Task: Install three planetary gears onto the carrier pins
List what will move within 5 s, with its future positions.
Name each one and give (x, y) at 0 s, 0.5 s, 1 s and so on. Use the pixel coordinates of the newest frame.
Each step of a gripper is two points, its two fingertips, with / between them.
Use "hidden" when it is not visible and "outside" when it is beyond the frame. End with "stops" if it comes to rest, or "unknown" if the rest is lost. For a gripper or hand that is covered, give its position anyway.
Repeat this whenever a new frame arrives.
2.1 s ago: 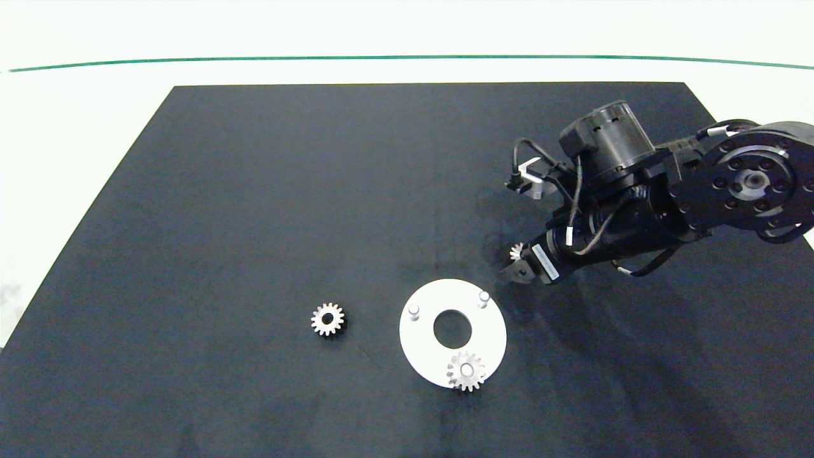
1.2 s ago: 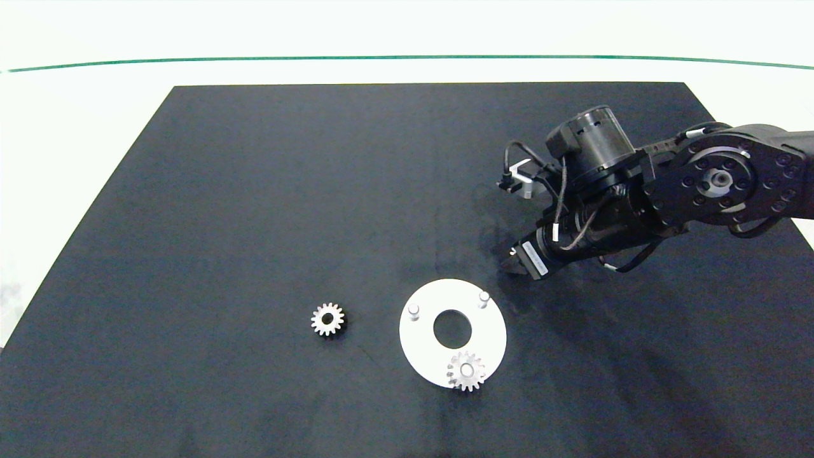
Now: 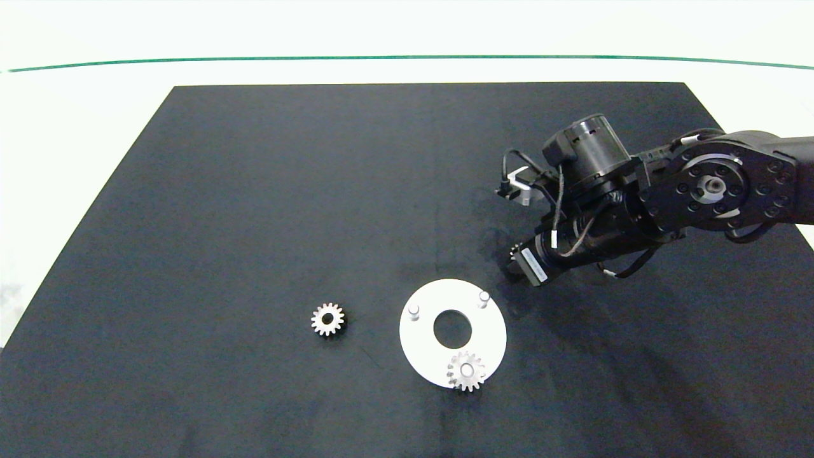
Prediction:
small silver gear: (524, 253) (525, 254) (525, 254) (519, 260) (506, 273) (493, 286) (487, 290) stops
robot's right gripper: (519, 262)/(535, 251) (525, 260)/(533, 255) (527, 254)/(531, 251) (532, 271)/(536, 266) (520, 281)/(524, 276) (497, 291)/(501, 286) (491, 292)/(495, 287) (491, 284)/(495, 280) (467, 312)/(511, 260) (466, 308)/(511, 256) (559, 265)/(622, 207)

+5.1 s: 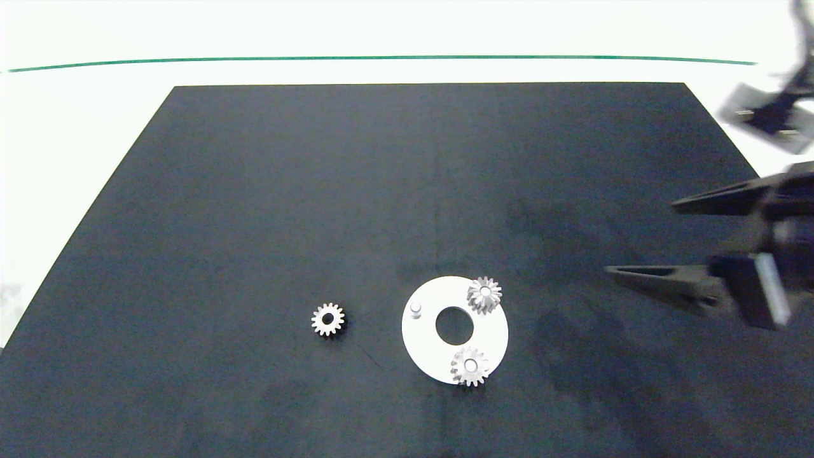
robot's left gripper: outside (27, 427)/outside (160, 350)/(225, 413) (235, 322)/(290, 379) (270, 314)/(324, 370) (298, 300)/(350, 351) (308, 304)/(352, 348) (314, 310)/(349, 345) (319, 315)/(347, 342) (325, 317)/(344, 336) (329, 322)/(340, 334)
robot's right gripper: (603, 263)/(670, 202) outside stops

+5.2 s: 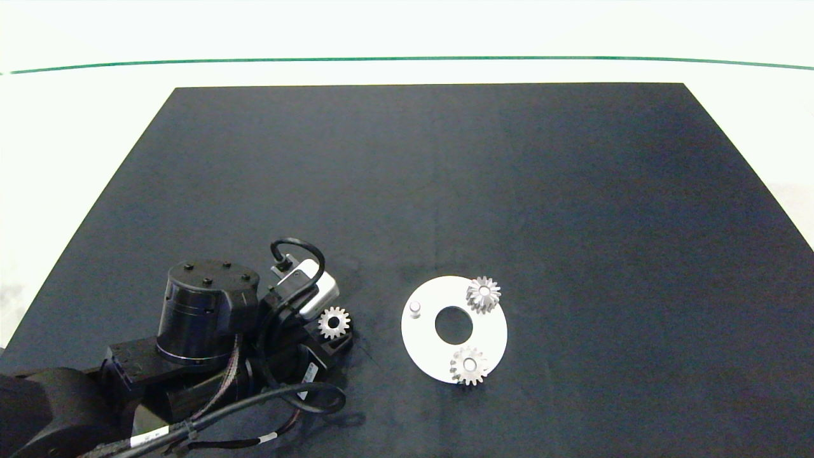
small silver gear: (333, 323) (343, 316) (361, 313) (393, 309) (404, 311) (413, 309) stops
robot's left gripper: (330, 325)/(339, 334) (340, 318)/(346, 324) (360, 313)/(366, 320) (390, 308)/(396, 315) (406, 308)/(412, 314) (411, 305)/(417, 311) stops

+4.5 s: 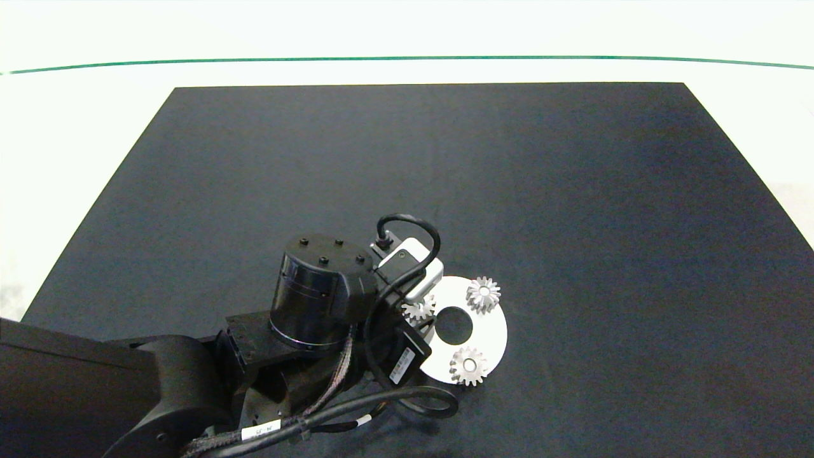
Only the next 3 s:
robot's left gripper: (413, 305)/(419, 311) (412, 302)/(418, 308) (411, 302)/(417, 308) (389, 279)/(443, 335) (389, 279)/(443, 335) (343, 273)/(398, 334) (8, 275)/(99, 354)

